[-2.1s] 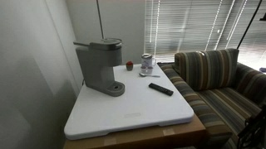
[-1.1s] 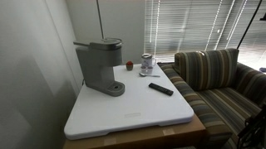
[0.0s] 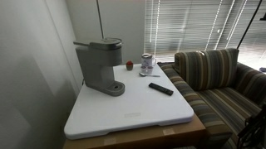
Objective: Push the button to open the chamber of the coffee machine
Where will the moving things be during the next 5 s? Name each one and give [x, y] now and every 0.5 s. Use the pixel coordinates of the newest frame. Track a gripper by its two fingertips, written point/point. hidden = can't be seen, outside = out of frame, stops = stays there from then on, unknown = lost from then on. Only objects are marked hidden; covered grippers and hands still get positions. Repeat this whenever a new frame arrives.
gripper: outside outside outside outside outside outside outside [121, 5]/[107, 3] [117, 17]/[106, 17] [115, 21]/[109, 21] [112, 25]/[112, 25]

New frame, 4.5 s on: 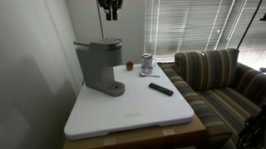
gray coffee machine: [100, 67] [100, 67] [100, 67] [100, 67] [100, 67] [101, 67] [103, 68] [109, 70] stops
gripper: [114, 21]/[109, 21] [112, 26]/[112, 26] [112, 35]/[112, 35] [110, 37]/[109, 37] [112, 41]/[112, 41] [113, 42]/[113, 42] [117, 44]/[117, 44] [128, 45]/[127, 45] [127, 45]/[127, 45] [127, 44]/[126, 44] [124, 33]/[124, 33]

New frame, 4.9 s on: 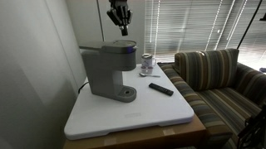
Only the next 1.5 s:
gripper: [125, 36]/[125, 36] [124, 27]/[124, 27] [124, 25]/[124, 25] [126, 23]/[120, 24]

